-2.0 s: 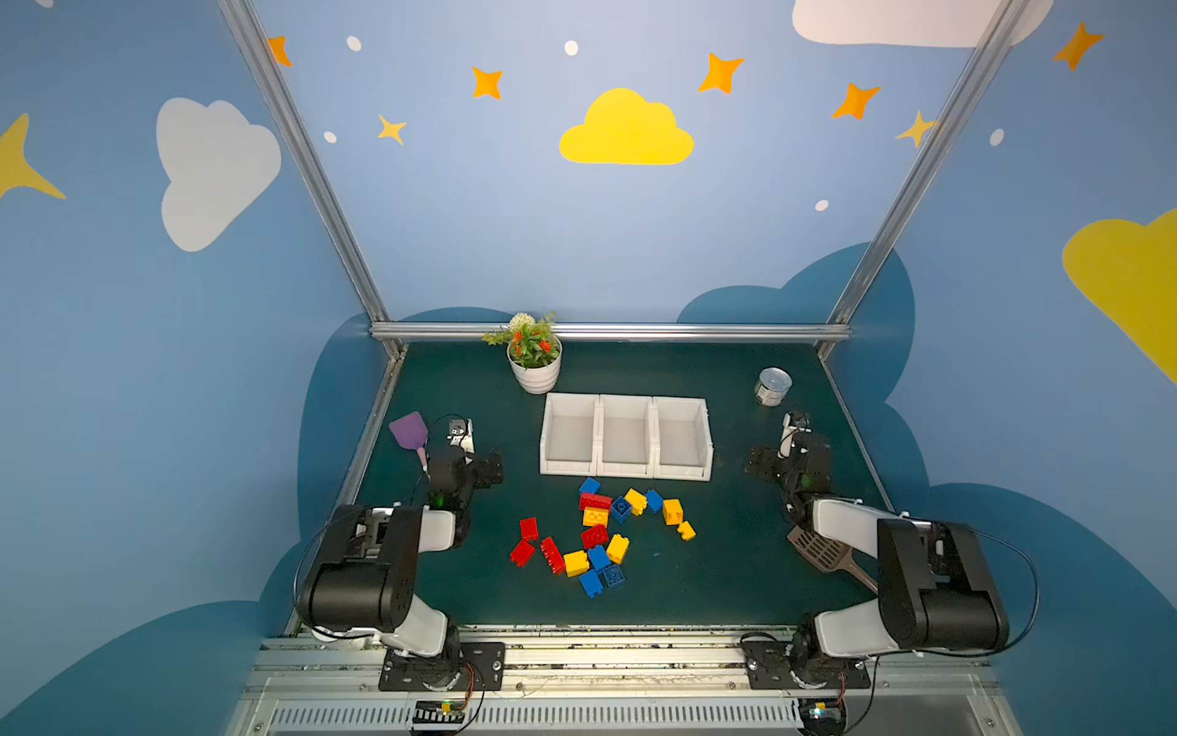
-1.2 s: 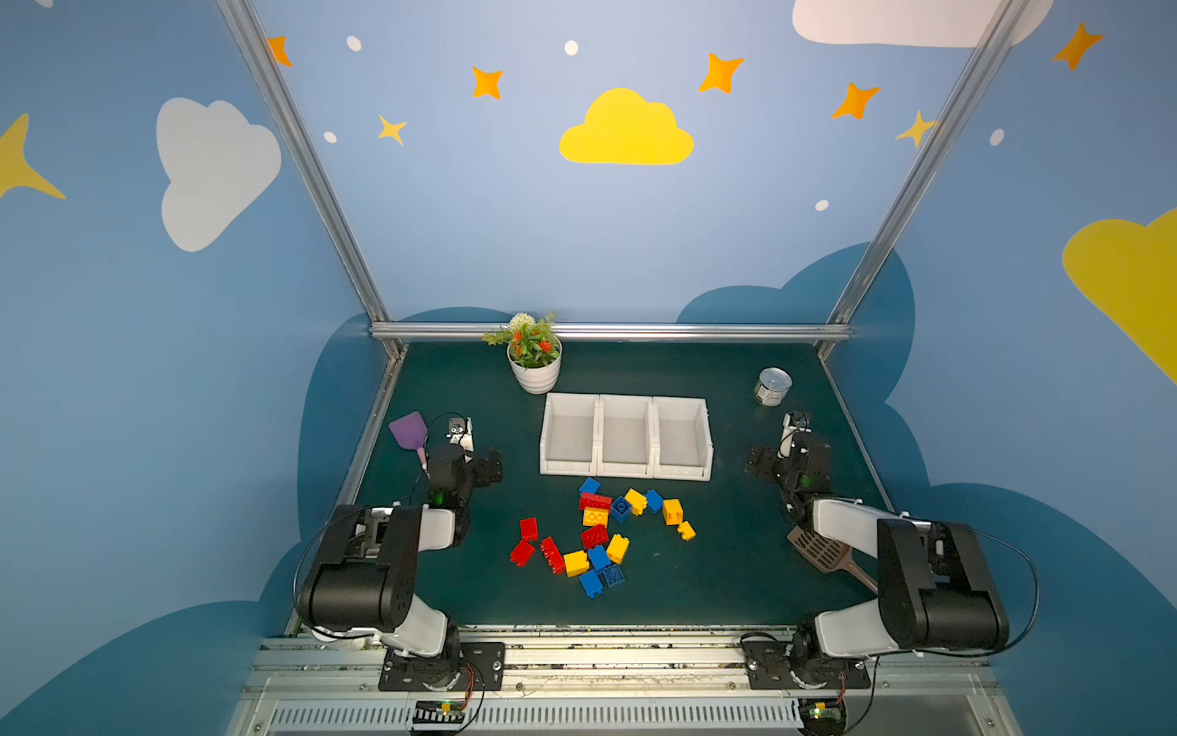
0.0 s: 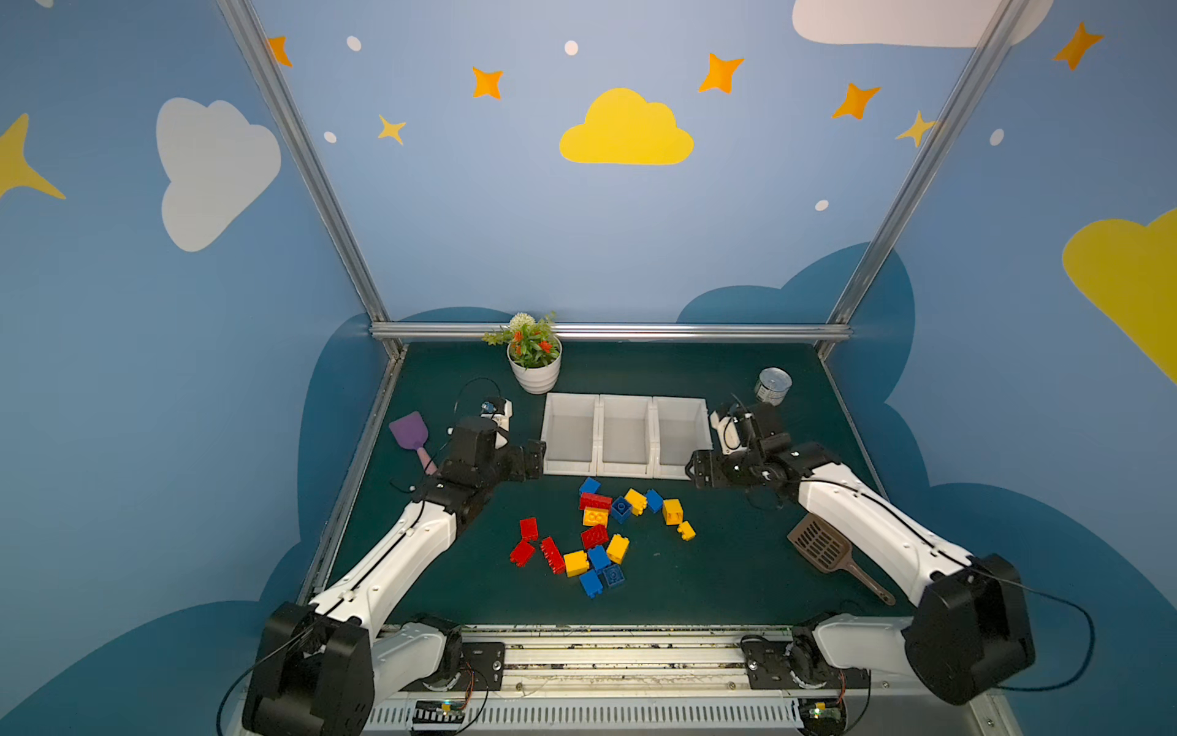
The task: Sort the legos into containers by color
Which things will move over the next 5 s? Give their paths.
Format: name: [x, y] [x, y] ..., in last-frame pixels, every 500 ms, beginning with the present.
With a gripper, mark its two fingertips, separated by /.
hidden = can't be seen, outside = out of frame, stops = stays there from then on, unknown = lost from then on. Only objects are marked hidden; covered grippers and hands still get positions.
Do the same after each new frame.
yellow lego brick: [673, 512] [673, 512] [673, 512] [645, 450] [628, 444] stops
small red lego brick: [530, 528] [530, 528] [530, 528] [530, 528] [530, 528] [530, 528] [530, 528] [530, 528] [529, 529] [535, 512] [556, 460]
left gripper: [541, 473]/[544, 449] [557, 482]/[560, 458] [558, 484]/[562, 460] [556, 485]/[560, 461] [555, 491]/[559, 467] [557, 493]/[561, 469] [550, 512]/[547, 483] [524, 529]/[545, 513] [518, 533]/[540, 524] [526, 515]/[544, 509] [548, 463]/[567, 456]
right gripper: [693, 484]/[690, 460] [688, 507]/[668, 492] [683, 513]/[664, 504] [654, 453]/[636, 445] [637, 443]/[619, 437] [643, 443]/[615, 436] [649, 440]/[628, 427] [659, 445]/[643, 431] [669, 446]/[654, 431] [677, 444]/[662, 429] [684, 440]/[669, 425]

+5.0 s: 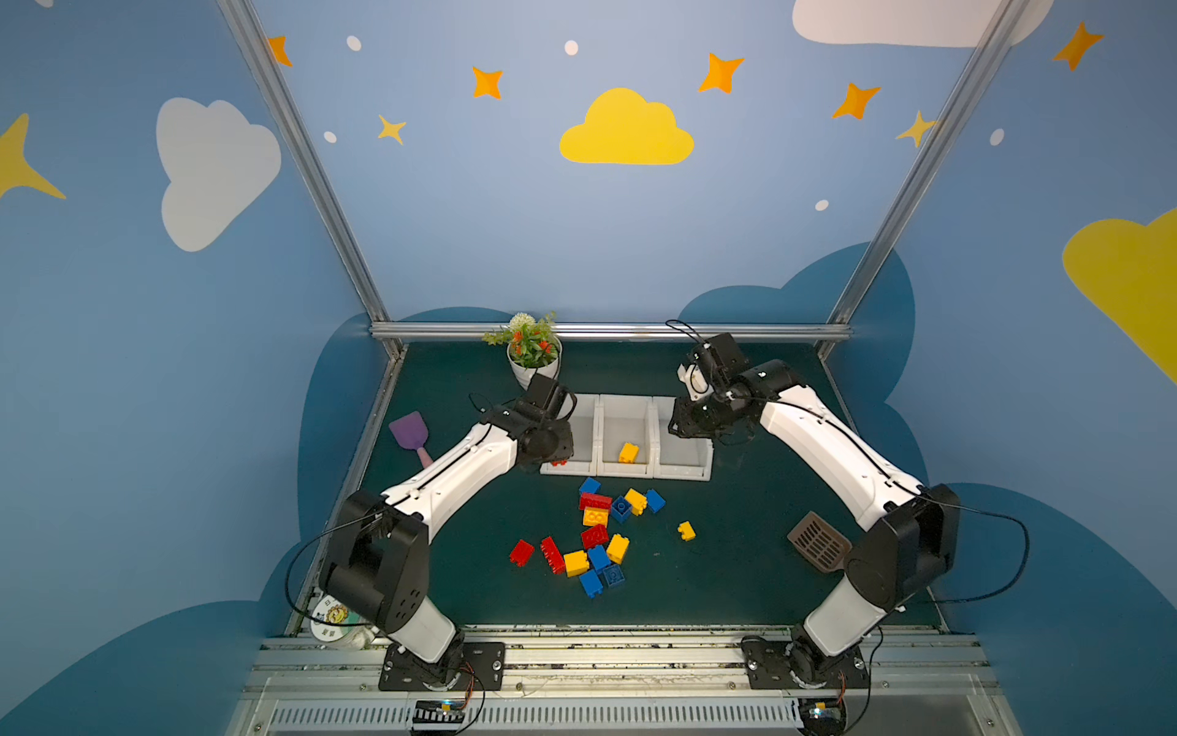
small red lego brick: [557, 456] [568, 443] [581, 445] stops
blue lego brick: [620, 508] [620, 508] [620, 508] [620, 508] [620, 508] [620, 508] [622, 513] [622, 515] [625, 507] [647, 466] [685, 442]
left gripper: [550, 460]/[568, 453] [559, 445]/[577, 440] [552, 445]/[583, 438] [559, 451]/[581, 438] [559, 460]/[576, 442] [559, 469]/[570, 445] [561, 473]/[572, 449] [559, 475]/[568, 453] [558, 481]/[566, 457] [559, 483]/[564, 459] [559, 490]/[563, 464]
right gripper: [684, 440]/[669, 425] [690, 443]/[675, 429] [690, 447]/[675, 432] [664, 482]/[642, 467] [647, 495]/[624, 483] [631, 508]/[607, 499] [633, 512]/[609, 506] [629, 513]/[612, 508] [632, 506]/[615, 500] [655, 468]/[638, 461] [696, 439]/[672, 436]

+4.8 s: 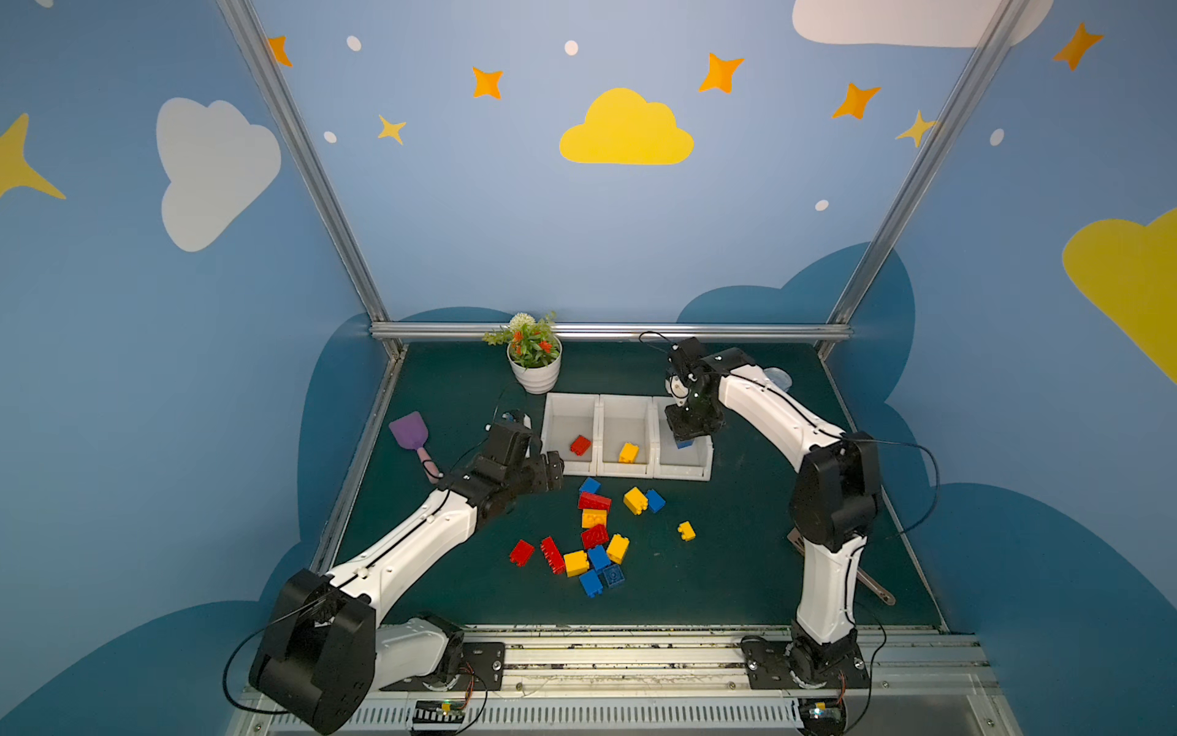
long red lego brick: [552, 554] [552, 554] [552, 554] [552, 554] [552, 554] [553, 555] [554, 555] [555, 502] [560, 446] [560, 435] [559, 436]
left gripper: [559, 488]/[563, 462] [560, 495]/[564, 469] [562, 504]/[567, 479] [553, 537]/[571, 517] [541, 555]/[568, 542] [539, 557]/[564, 546] [541, 555]/[563, 548] [544, 504]/[564, 497] [550, 448]/[569, 440] [547, 434]/[577, 425] [546, 439]/[574, 428]
right gripper: [691, 438]/[673, 434] [700, 441]/[672, 438] [699, 446]/[675, 441] [700, 460]/[677, 452] [702, 472]/[680, 464] stops

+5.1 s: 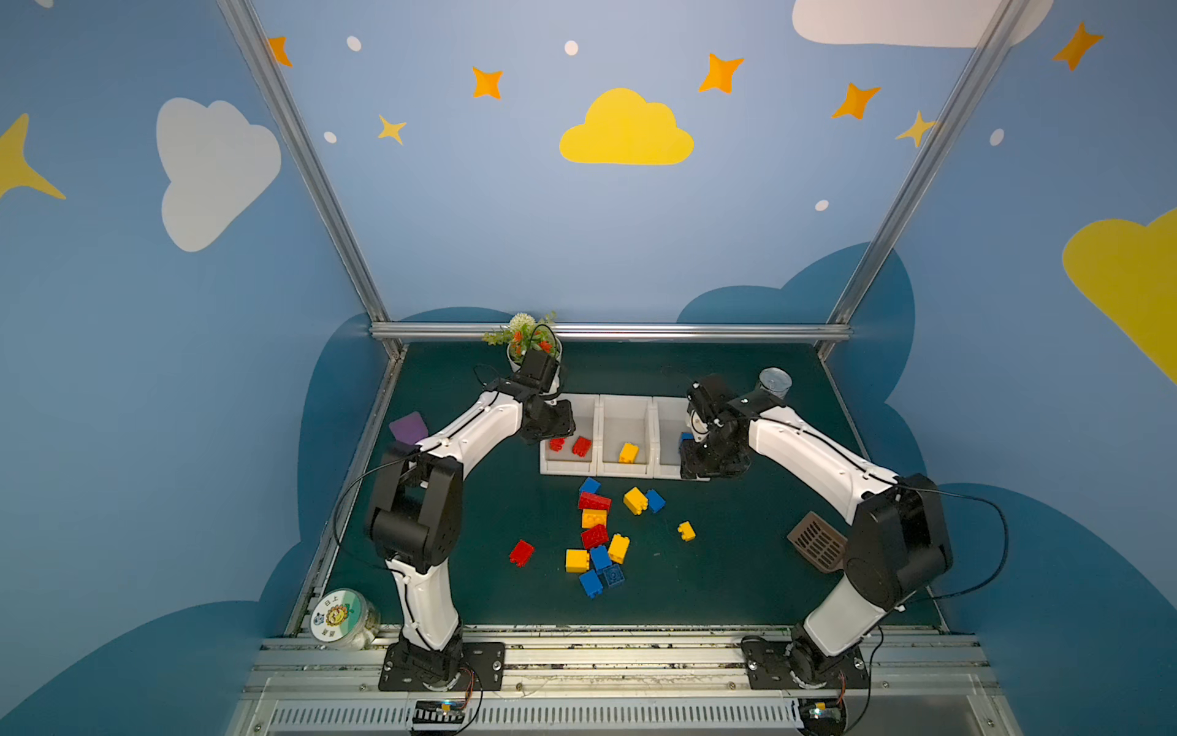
yellow lego brick: [636, 500] [636, 500] [636, 500] [636, 500] [635, 499] [626, 463] [626, 444] stops
left gripper: [546, 440]/[574, 429] [537, 453]/[557, 438] [532, 464]/[550, 445] [532, 466]/[550, 447] [530, 468]/[549, 448] [525, 482]/[543, 462] [519, 489]/[537, 469] [523, 490]/[542, 471] [545, 495]/[565, 478] [567, 500]/[589, 485] [584, 508]/[604, 492]
right gripper: [704, 478]/[680, 469] [673, 484]/[649, 473] [649, 491]/[625, 482] [647, 499]/[622, 491] [645, 497]/[624, 493] [635, 462]/[616, 457] [637, 442]/[616, 438] [644, 443]/[613, 438] [655, 447]/[628, 441] [666, 452]/[642, 443] [674, 453]/[651, 443]

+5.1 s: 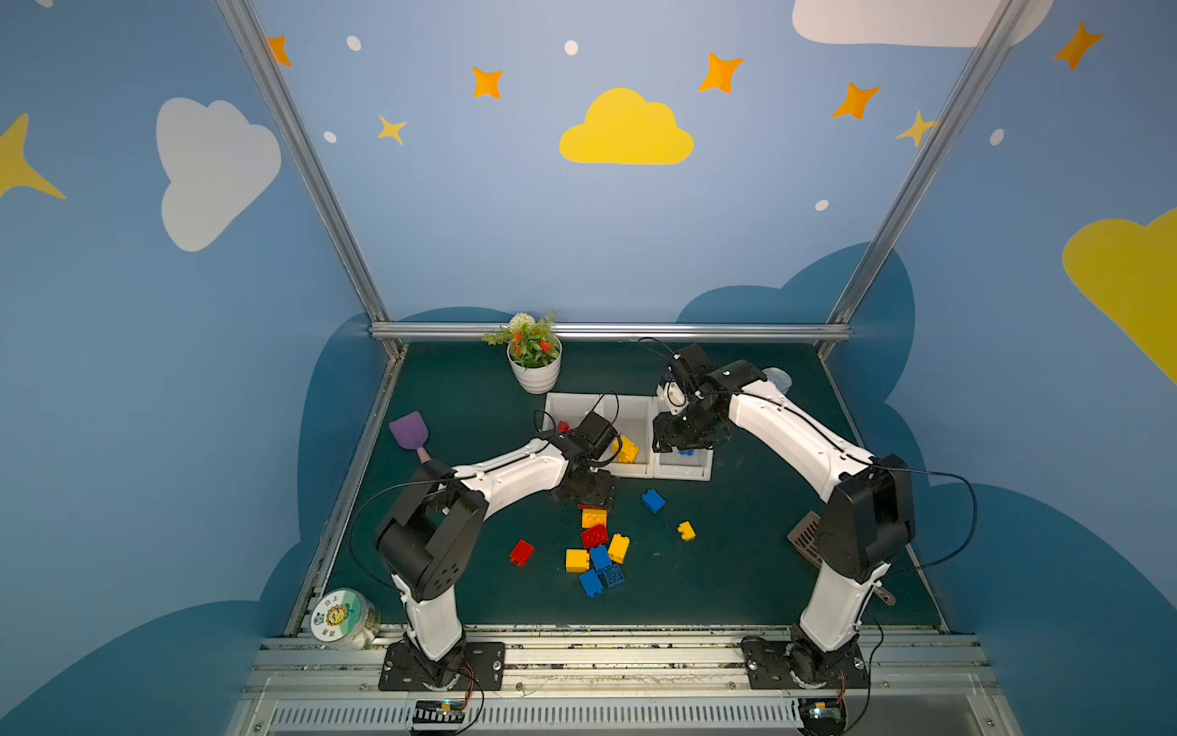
long red lego brick: [596, 502] [592, 504] [592, 500] [565, 442] [570, 429] [576, 436] stops
left gripper: [587, 510]/[607, 493] [588, 510]/[600, 497] [588, 506]/[600, 493] [561, 447]/[572, 434] [566, 434]/[577, 423] [563, 436]/[585, 423] [555, 442]/[574, 426] [549, 450]/[564, 432] [543, 463]/[557, 443] stops
right gripper: [675, 453]/[653, 443] [677, 454]/[653, 445] [677, 454]/[653, 445] [677, 454]/[655, 445] [677, 456]/[655, 447] [679, 456]/[657, 447] [674, 474]/[651, 465] [670, 491]/[646, 480] [665, 502]/[641, 488] stops

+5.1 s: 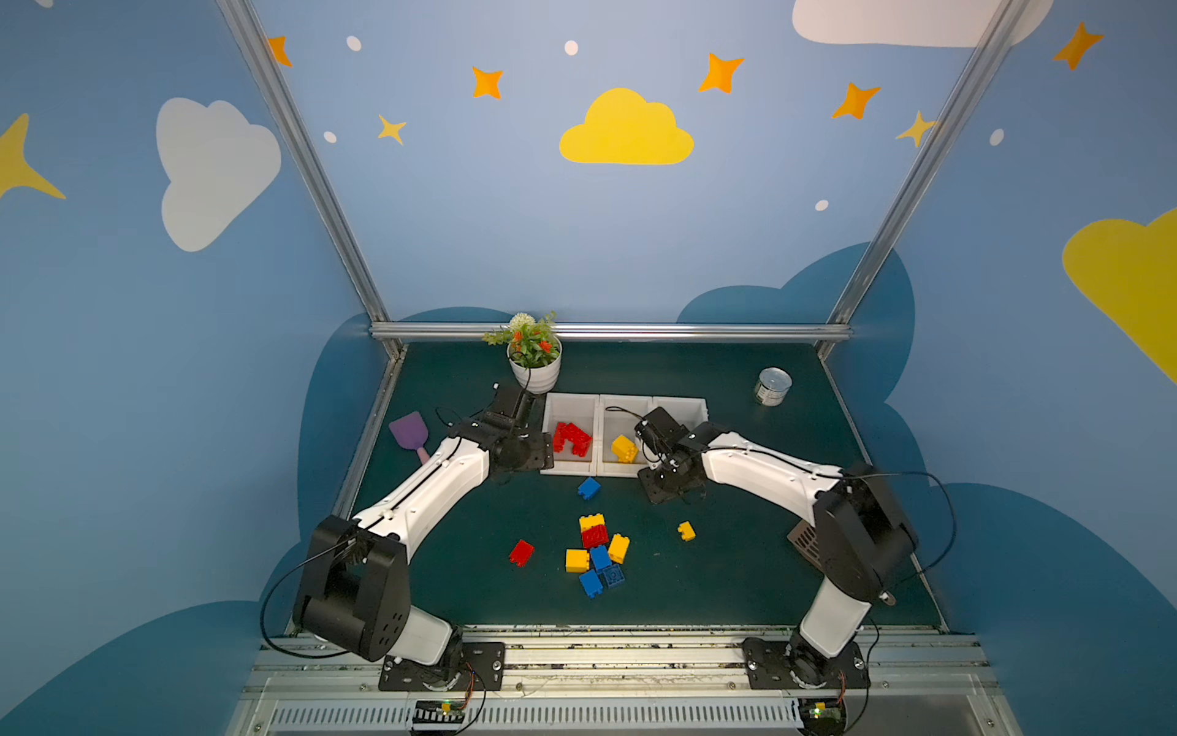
blue lego brick: [655, 493] [673, 453] stops
blue lego brick: [588, 488] [588, 488] [588, 488] [588, 488] [588, 488] [588, 488] hidden hidden hidden hidden [682, 443]
left gripper: [541, 469]/[554, 447] [545, 480]/[557, 456] [551, 485]/[562, 461] [557, 489]/[568, 466] [583, 504]/[596, 480] [588, 506]/[601, 482] [588, 502]/[600, 486] [600, 509]/[612, 492] [637, 492]/[650, 476] [668, 454]/[684, 436] [664, 447]/[684, 427]
right gripper: [662, 499]/[644, 488] [682, 459]/[664, 448] [685, 451]/[665, 436] [684, 451]/[662, 432] [690, 458]/[669, 440] [699, 462]/[680, 442] [699, 462]/[680, 442] [702, 461]/[684, 440] [720, 459]/[706, 437] [743, 460]/[732, 438] [747, 464]/[736, 442]

